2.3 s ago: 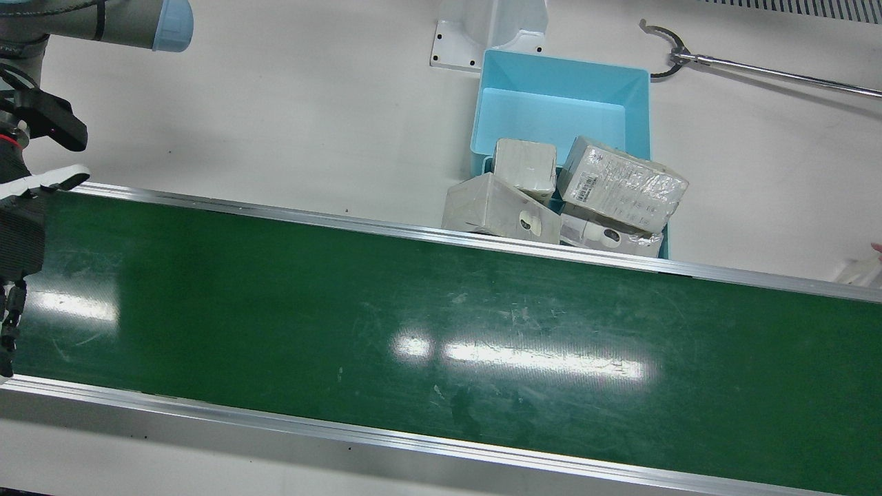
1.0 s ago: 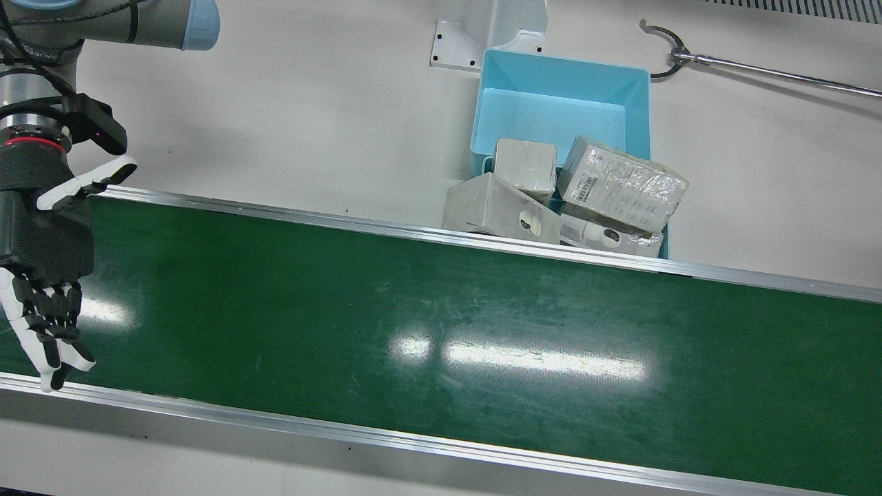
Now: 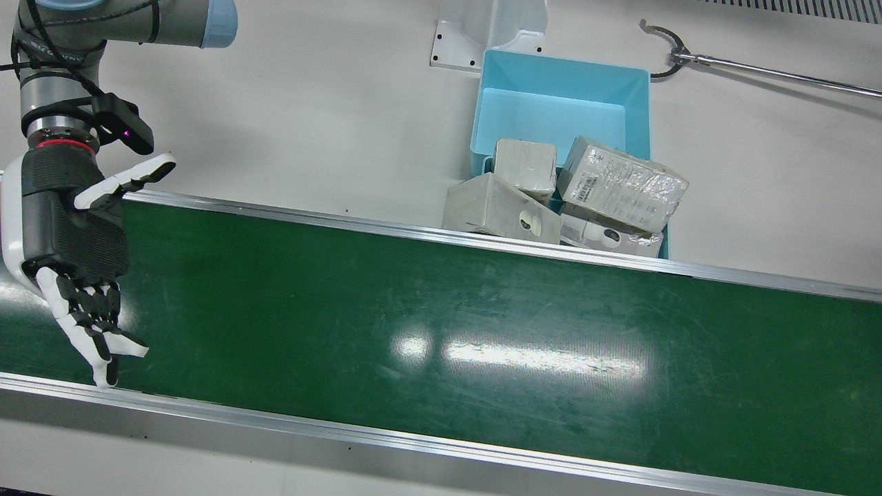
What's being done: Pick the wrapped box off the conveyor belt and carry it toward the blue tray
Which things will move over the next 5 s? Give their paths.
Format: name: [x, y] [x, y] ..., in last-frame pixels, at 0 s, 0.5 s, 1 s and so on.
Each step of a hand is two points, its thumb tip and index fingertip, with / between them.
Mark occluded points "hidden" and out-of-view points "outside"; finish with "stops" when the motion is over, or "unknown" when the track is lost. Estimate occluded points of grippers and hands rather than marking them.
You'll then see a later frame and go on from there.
white plastic-wrapped box: hidden hidden [873, 400] [858, 399] [844, 395] [830, 389] [808, 384] [786, 380] [763, 375] [729, 369] [694, 364]
black and white robot hand: [172, 163]/[146, 351] [218, 162]/[177, 353] [259, 163]/[215, 353] [282, 168]/[251, 350] [288, 170]/[260, 348] [291, 161]/[264, 339] [283, 170]/[253, 346] [275, 178]/[241, 353] [266, 187]/[229, 361] [274, 190]/[238, 361] [282, 193]/[248, 361]

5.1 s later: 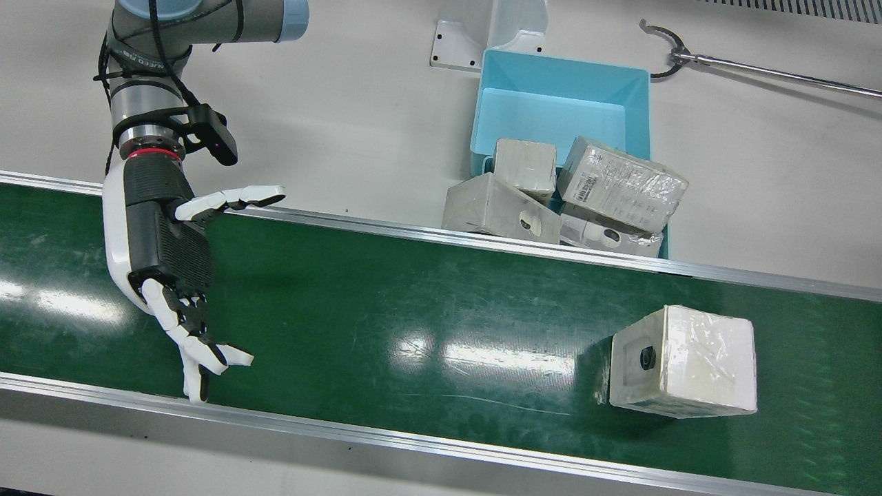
white plastic-wrapped box: [685, 362] [649, 357] [613, 351] [577, 346] [542, 341] [505, 336] [466, 330] [428, 325] [390, 320] [359, 316] [345, 316]
black and white robot hand: [284, 194]/[251, 361] [308, 209]/[270, 375] [332, 224]/[289, 388] [333, 232]/[284, 397] [327, 238]/[271, 404] [329, 243]/[274, 405] [337, 245]/[287, 402] [340, 245]/[290, 402] [341, 246]/[292, 402] [345, 250]/[302, 397] [342, 262]/[325, 385]

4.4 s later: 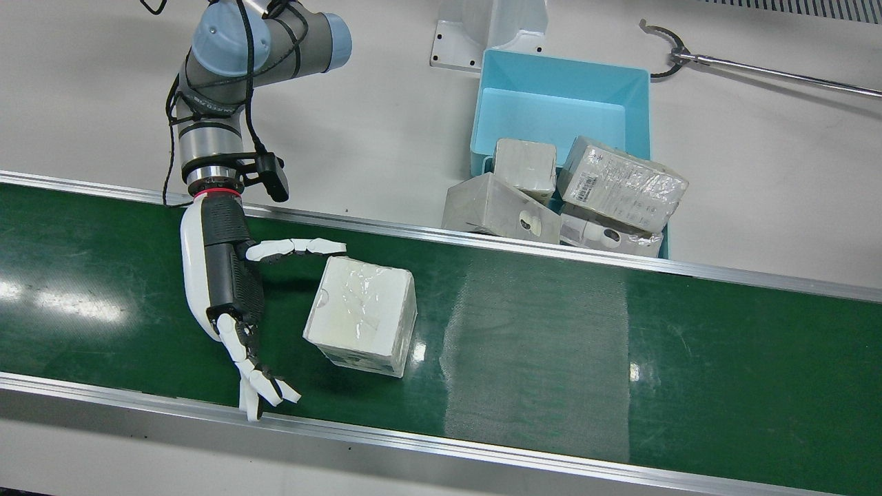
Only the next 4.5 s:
white plastic-wrapped box: [361, 316] [347, 316] [334, 316] [379, 255] [438, 190] [494, 185] [550, 179] [591, 182] [607, 202] [623, 222]
metal reacher tool: [737, 65] [737, 65] [737, 65] [737, 65] [737, 65] [737, 65] [737, 65] [745, 81] [766, 128] [787, 174]
black and white robot hand: [346, 248]/[299, 398] [343, 260]/[321, 387] [340, 272]/[344, 376] [398, 210]/[392, 314] [464, 138]/[445, 248] [495, 115]/[489, 232] [525, 93]/[533, 216] [512, 84]/[520, 207] [420, 100]/[407, 211] [329, 116]/[293, 216]

